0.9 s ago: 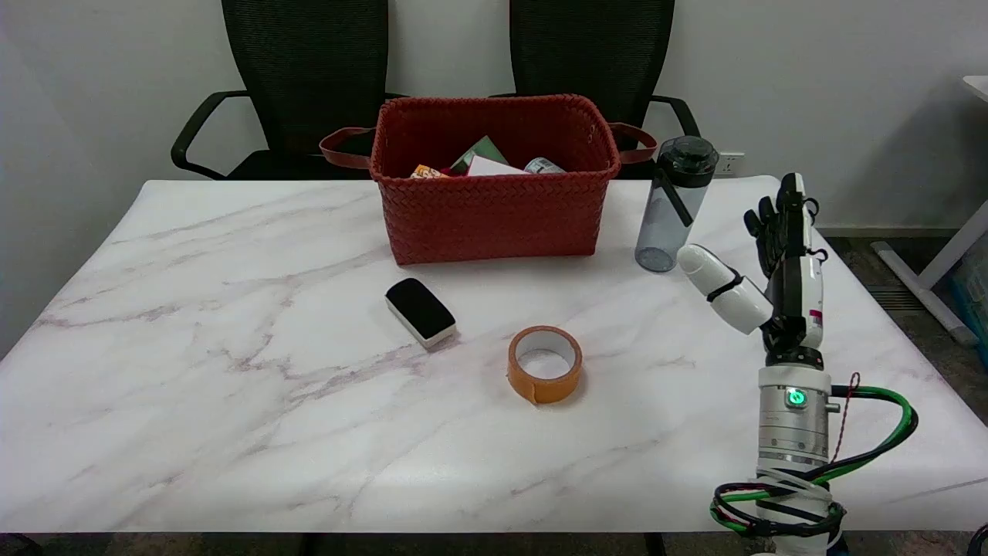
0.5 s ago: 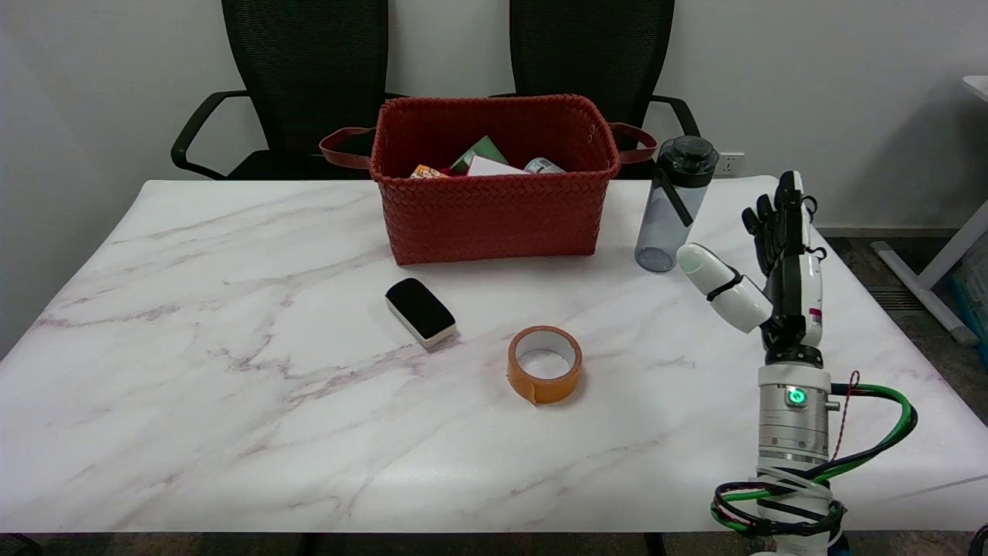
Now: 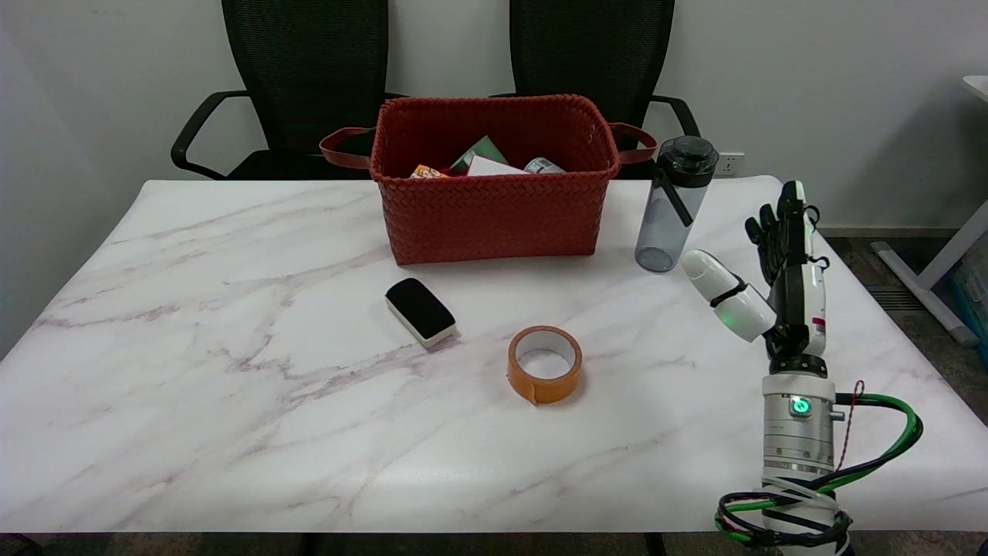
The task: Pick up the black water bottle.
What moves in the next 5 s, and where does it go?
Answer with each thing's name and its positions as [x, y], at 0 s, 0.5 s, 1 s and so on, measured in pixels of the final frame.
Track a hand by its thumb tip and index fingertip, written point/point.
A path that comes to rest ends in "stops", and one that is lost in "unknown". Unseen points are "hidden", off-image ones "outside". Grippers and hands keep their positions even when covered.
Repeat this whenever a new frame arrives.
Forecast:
five-fingered robot hand: [689, 256]/[793, 184] [681, 258]/[773, 196] [685, 251]/[764, 203] [689, 237]/[762, 200] [674, 230]/[743, 196] [653, 241]/[730, 194] [646, 235]/[722, 190] [642, 228]/[717, 190] [637, 222]/[713, 190] [635, 213]/[710, 190] [635, 206]/[706, 189]

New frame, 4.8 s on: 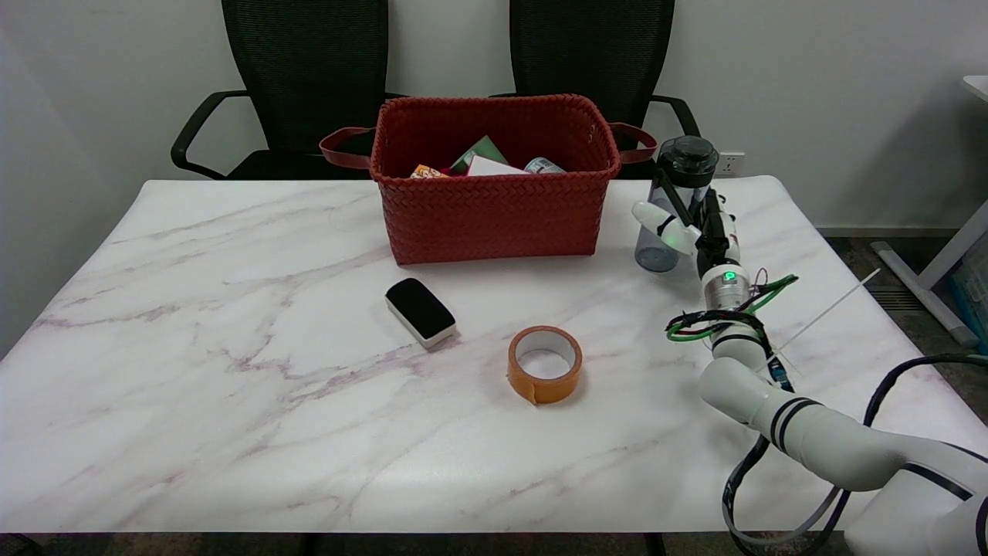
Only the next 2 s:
five-fingered robot hand: [636, 207]/[710, 190] [634, 204]/[699, 187] [633, 201]/[687, 184] [641, 195]/[676, 183] [647, 187]/[679, 181]

